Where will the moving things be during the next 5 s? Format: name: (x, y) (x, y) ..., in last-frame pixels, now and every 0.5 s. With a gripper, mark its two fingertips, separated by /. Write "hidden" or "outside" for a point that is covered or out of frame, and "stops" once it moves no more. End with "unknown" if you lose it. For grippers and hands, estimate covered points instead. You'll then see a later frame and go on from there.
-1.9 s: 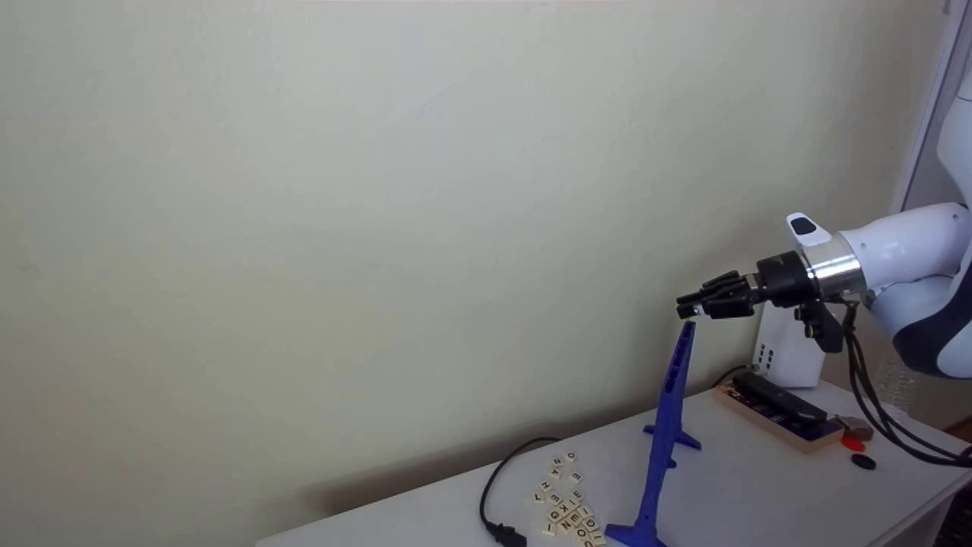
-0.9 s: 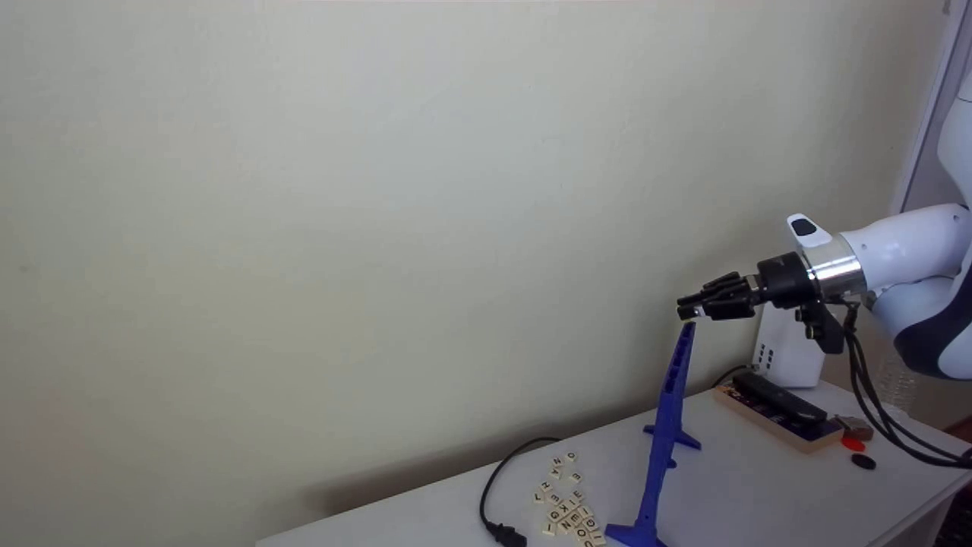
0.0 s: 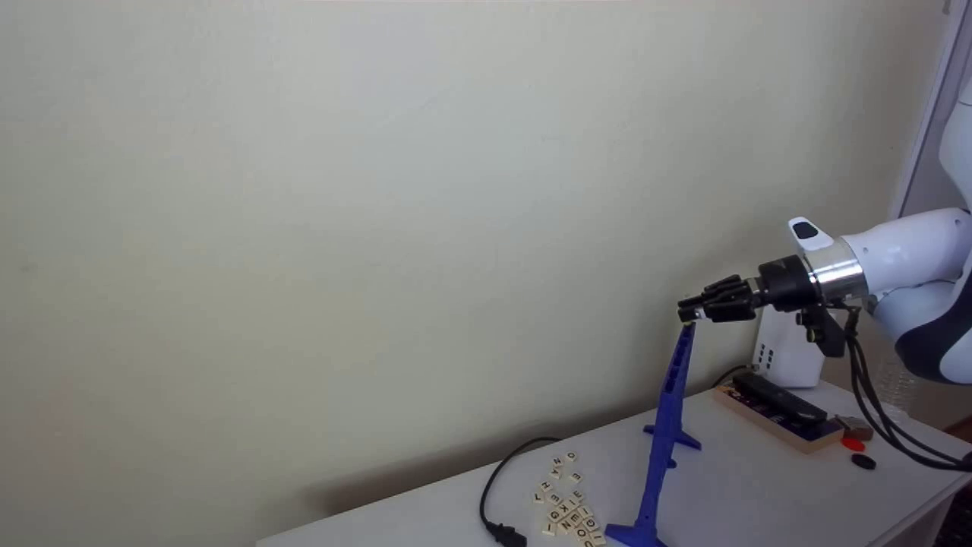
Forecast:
gripper: (680, 310)/(680, 317) (681, 313)/(681, 320) (678, 312)/(678, 320) (681, 314)/(681, 321) (681, 315)/(681, 321) (679, 315)/(679, 321) (680, 315)/(680, 322) (689, 316)/(690, 330) (691, 315)/(691, 330) (697, 307)/(698, 326) (704, 299)/(705, 317)

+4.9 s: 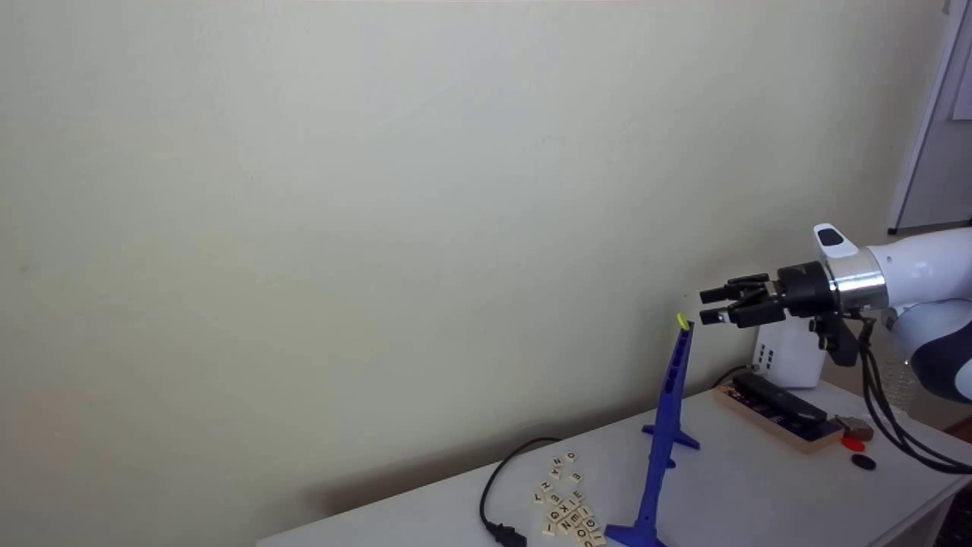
gripper: (701, 300)/(701, 319) (719, 297)/(718, 314) (727, 294)/(723, 308) (740, 303)/(727, 313) (763, 316)/(746, 327) (790, 332)/(770, 347) (814, 325)/(789, 343) (800, 287)/(774, 306) (787, 276)/(760, 293) (794, 296)/(761, 308) (791, 321)/(748, 323)

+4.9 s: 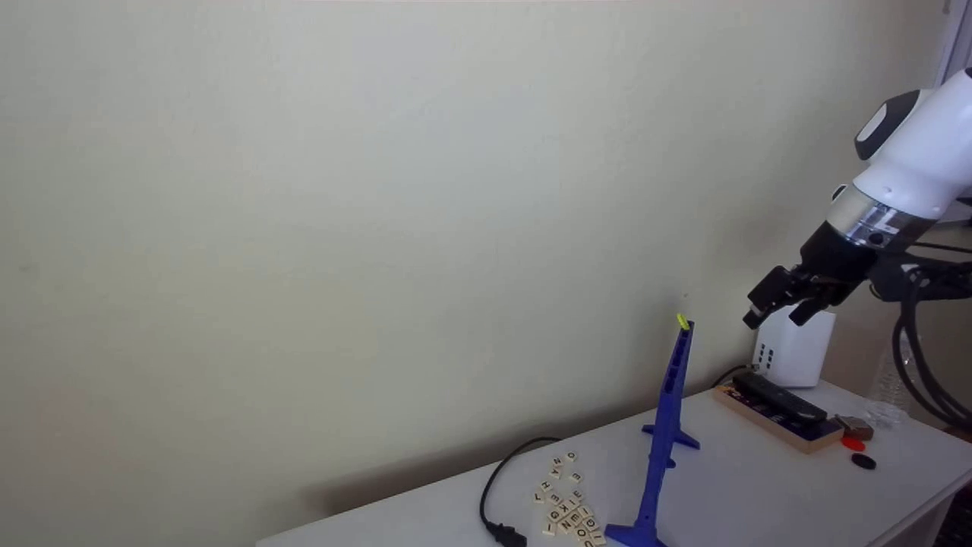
gripper: (793, 322)/(751, 325) (776, 305)/(732, 302) (763, 297)/(718, 292) (744, 287)/(696, 282) (756, 288)/(707, 287) (746, 298)/(697, 299) (736, 304)/(688, 304) (732, 306)/(685, 306) (728, 311)/(681, 312) stops

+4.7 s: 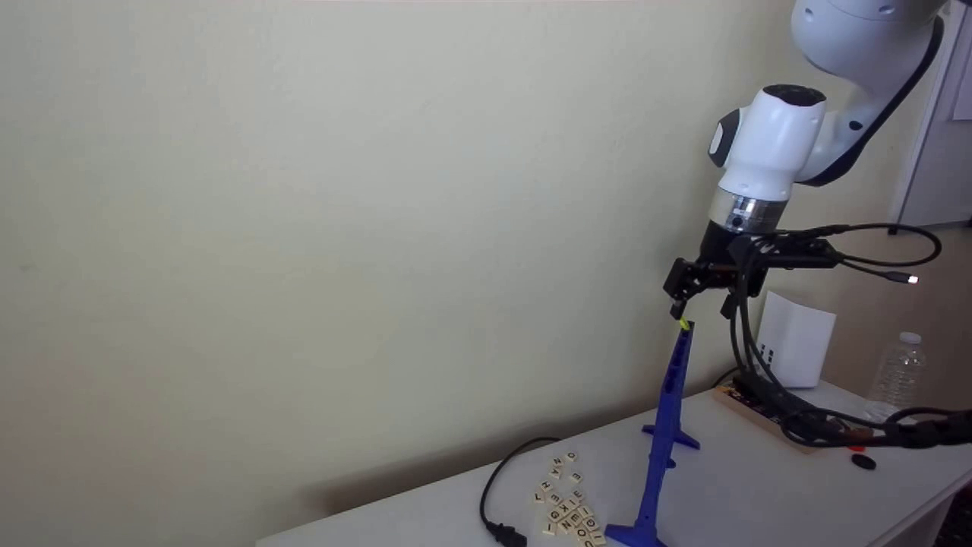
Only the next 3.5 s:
gripper: (725, 316)/(678, 317) (726, 316)/(679, 316) (729, 315)/(682, 316) (730, 315)/(683, 316) (735, 318)/(687, 319) (739, 320)/(691, 321) (754, 319)/(707, 320) (784, 319)/(739, 321)

